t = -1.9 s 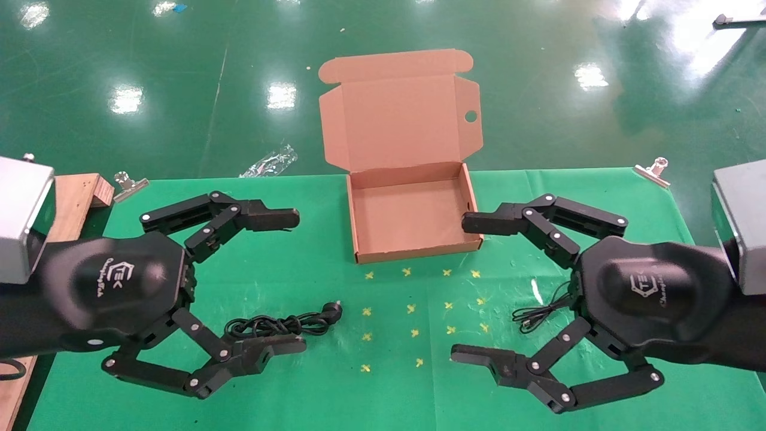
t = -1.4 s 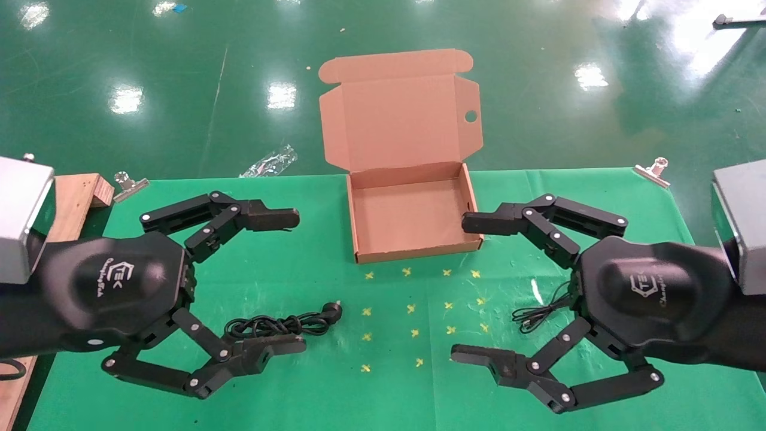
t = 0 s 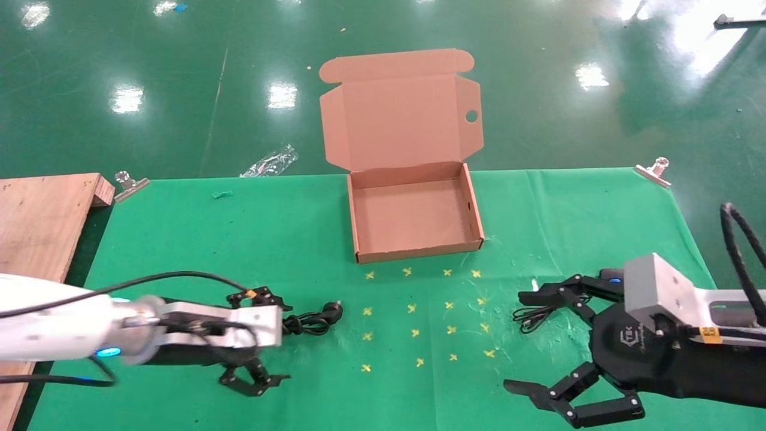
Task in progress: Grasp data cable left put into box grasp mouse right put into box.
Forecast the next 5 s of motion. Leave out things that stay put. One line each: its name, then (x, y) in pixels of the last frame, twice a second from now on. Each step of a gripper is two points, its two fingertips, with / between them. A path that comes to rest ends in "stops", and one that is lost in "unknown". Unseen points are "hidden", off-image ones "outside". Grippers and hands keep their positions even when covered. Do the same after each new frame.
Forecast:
black bundled data cable: (283, 324) (283, 324) (283, 324) (283, 324) (283, 324) (283, 324) (283, 324) (283, 320) (285, 264) (375, 195) (425, 179)
black wired mouse: (627, 287) (627, 287) (627, 287) (627, 287) (627, 287) (627, 287) (627, 287) (626, 286) (615, 281) (558, 192) (501, 156)
robot's left gripper: (278, 367)/(282, 315) (279, 347)/(279, 299) (277, 349)/(277, 302) (277, 349)/(277, 302) (277, 349)/(277, 302) (277, 347)/(278, 304) (280, 339)/(280, 311) (282, 331)/(282, 319) (284, 287)/(283, 277) (377, 204)/(376, 195) (411, 197)/(411, 188)
robot's right gripper: (520, 368)/(530, 301) (536, 386)/(545, 321) (589, 392)/(591, 334) (581, 334)/(582, 287) (569, 315)/(572, 271) (568, 313)/(571, 272) (566, 308)/(568, 278) (564, 300)/(565, 287) (566, 268)/(566, 265) (591, 171)/(591, 167) (596, 129)/(597, 126)

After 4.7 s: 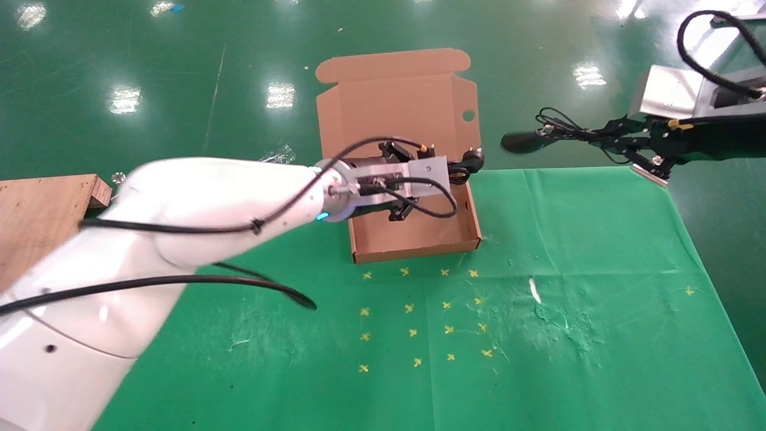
black bundled data cable: (429, 171) (423, 185) (417, 199) (413, 210) stops
black wired mouse: (528, 141) (483, 165) (439, 189) (401, 212) (402, 222) stops
robot's left gripper: (404, 196)/(403, 187) (405, 195)/(404, 184) (317, 142)/(308, 120) (287, 134)/(269, 97) (286, 136)/(265, 94) (287, 137)/(266, 94) (288, 137)/(267, 94) (288, 137)/(267, 94) (289, 146)/(268, 105) (307, 204)/(285, 166) (327, 248)/(307, 208)
robot's right gripper: (599, 143)/(600, 140) (581, 129)/(582, 125) (493, 137)/(492, 134) (431, 176)/(431, 173) (441, 186)/(440, 181) (439, 190)/(438, 174) (430, 208)/(432, 170) (432, 226)/(443, 170) (445, 252)/(460, 184) (471, 310)/(480, 219) (479, 331)/(485, 232)

